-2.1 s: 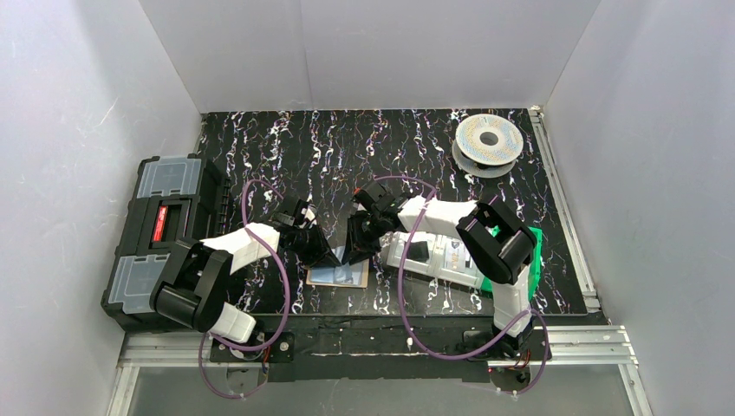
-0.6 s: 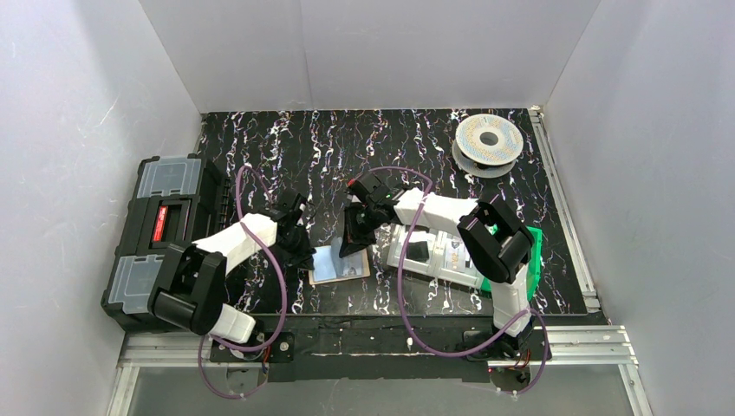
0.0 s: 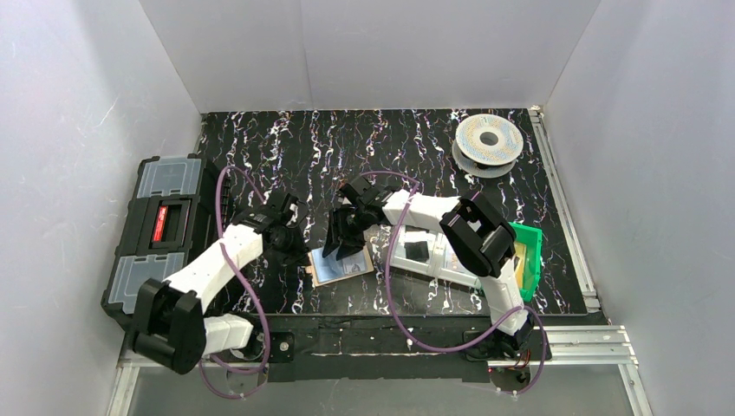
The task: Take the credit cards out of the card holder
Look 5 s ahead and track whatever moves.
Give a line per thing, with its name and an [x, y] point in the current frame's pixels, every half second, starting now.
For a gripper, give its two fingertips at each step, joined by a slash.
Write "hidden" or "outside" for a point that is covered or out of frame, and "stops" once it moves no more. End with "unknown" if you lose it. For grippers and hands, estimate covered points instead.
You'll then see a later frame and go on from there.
left gripper: [307, 267]/[310, 263] [304, 264]/[308, 261] [332, 249]/[339, 245] [339, 255]/[345, 250] [341, 256]/[347, 250] [341, 259]/[347, 254] [340, 261]/[346, 256] [339, 261]/[346, 257] [342, 260]/[348, 256] [342, 262]/[347, 258] [340, 265]/[346, 261]
right gripper: [323, 256]/[338, 259] [316, 251]/[338, 256] [341, 240]/[361, 242] [355, 248]/[369, 249] [358, 253]/[370, 252] [360, 257]/[369, 255] [360, 258]/[369, 257] [361, 259]/[368, 258] stops

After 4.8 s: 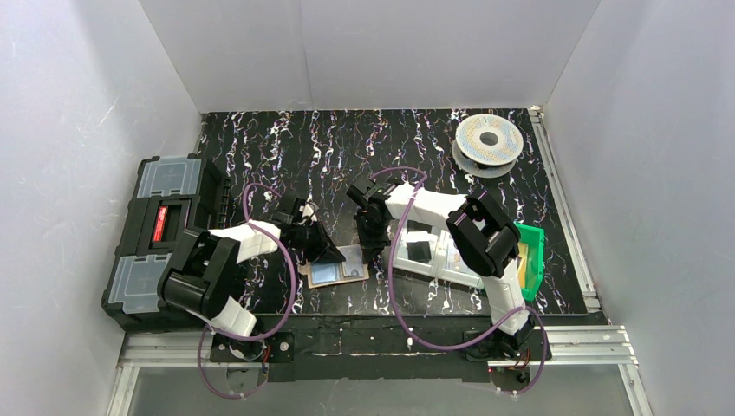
tan card holder: [336, 267] [333, 270] [332, 271] [331, 273] [330, 272] [331, 270] [335, 262] [341, 254] stops
white credit card: [351, 263] [348, 265] [347, 266] [346, 266] [344, 267] [343, 265] [348, 256] [353, 246] stops
left gripper: [340, 263]/[346, 260] [339, 268]/[346, 264] [338, 271]/[345, 266] [337, 272]/[344, 268] [333, 274]/[340, 269] [332, 271]/[339, 267] [340, 260]/[345, 255] [345, 251]/[350, 246] stops
right gripper: [365, 263]/[370, 261] [363, 264]/[369, 262] [362, 265]/[368, 263] [361, 265]/[367, 264] [360, 266]/[365, 265] [358, 261]/[366, 262] [352, 249]/[369, 253] [352, 240]/[368, 246] [353, 239]/[366, 246] [353, 242]/[365, 249] [353, 245]/[366, 251]

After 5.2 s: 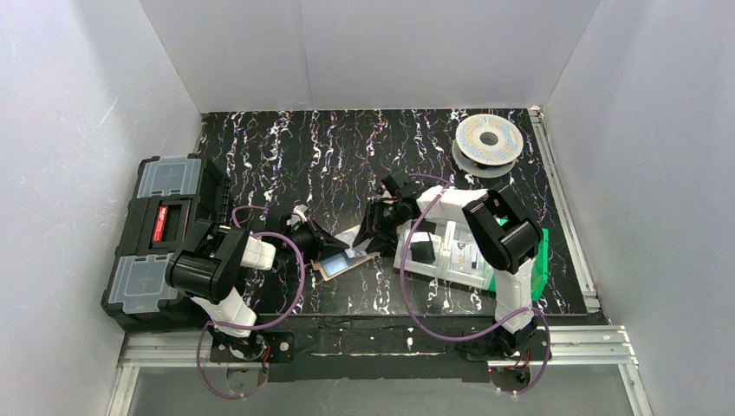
white credit card: [353, 244] [350, 244] [349, 247] [349, 249] [347, 251] [345, 253] [343, 255] [339, 259] [334, 261] [331, 261] [328, 261]
left gripper: [346, 249]/[350, 246] [344, 249]/[348, 245] [343, 253]/[348, 250] [342, 257]/[347, 253] [341, 259]/[345, 256] [340, 261]/[344, 258] [338, 263]/[343, 259] [334, 266]/[338, 262] [327, 269]/[332, 265] [324, 269]/[328, 265] [320, 269]/[325, 265]

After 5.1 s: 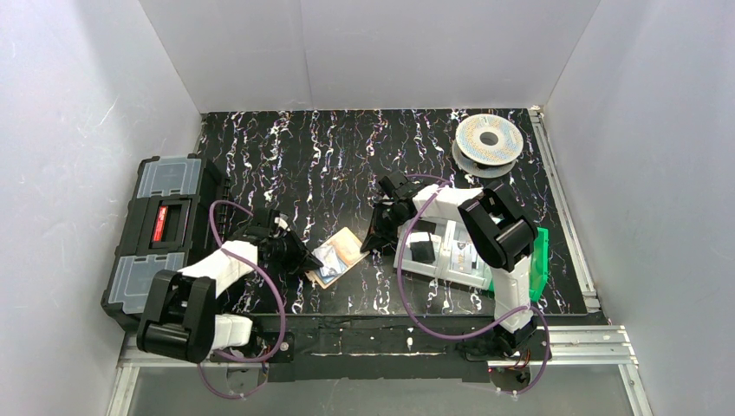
right gripper: [359, 251]/[364, 252] [359, 251]/[364, 252] [359, 251]/[364, 252] [359, 249]/[365, 251] [354, 250]/[363, 252] [349, 254]/[356, 255] [343, 259]/[349, 257] [341, 254]/[349, 254] stops

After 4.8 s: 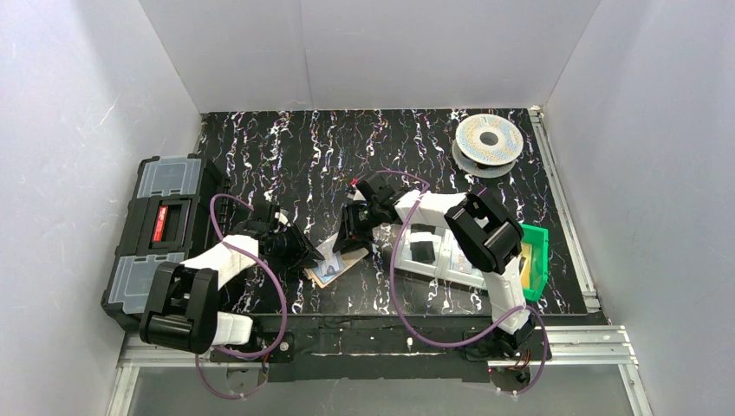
white credit card: [328, 260] [330, 259] [331, 259] [331, 259] [303, 256] [296, 241] [296, 227] [305, 216] [317, 204] [335, 199] [357, 197]
left gripper: [317, 267]/[325, 259] [317, 267]/[325, 257] [318, 265]/[326, 257] [322, 261]/[326, 257] [293, 248]/[296, 245] [286, 237]/[289, 232] [290, 230]/[294, 225] [299, 219]/[303, 215] [309, 207]/[313, 203] [327, 202]/[330, 198] [349, 200]/[352, 197]
right gripper: [333, 251]/[342, 253] [340, 255]/[346, 255] [340, 255]/[346, 255] [340, 255]/[346, 255] [341, 255]/[347, 254] [330, 251]/[342, 253] [310, 248]/[323, 252] [320, 234]/[334, 240] [336, 217]/[351, 226] [347, 207]/[358, 215] [356, 200]/[360, 204]

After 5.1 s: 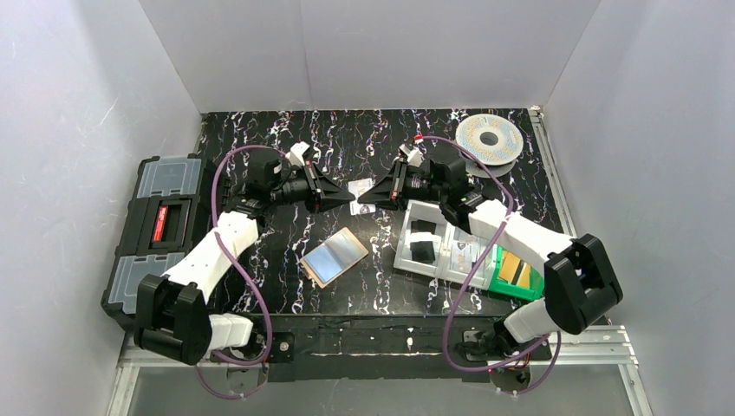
white credit card: [362, 197] [369, 200] [395, 208] [420, 216] hidden [466, 254] stops
left gripper: [354, 200]/[356, 197] [359, 204]/[362, 199] [351, 208]/[364, 195] [338, 216]/[361, 196] [334, 223]/[358, 204] [333, 224]/[357, 206] [331, 225]/[356, 208] [318, 234]/[347, 217] [306, 250]/[335, 235] [307, 266]/[324, 256] [308, 277]/[317, 270]
right gripper: [358, 199]/[361, 202] [364, 202]/[368, 205] [388, 211]/[392, 214] [439, 228]/[443, 231] [469, 241]/[474, 244] [464, 244]/[478, 249] [453, 235]/[484, 243] [432, 227]/[470, 232] [399, 230]/[434, 231] [366, 238]/[396, 239] [343, 244]/[370, 245]

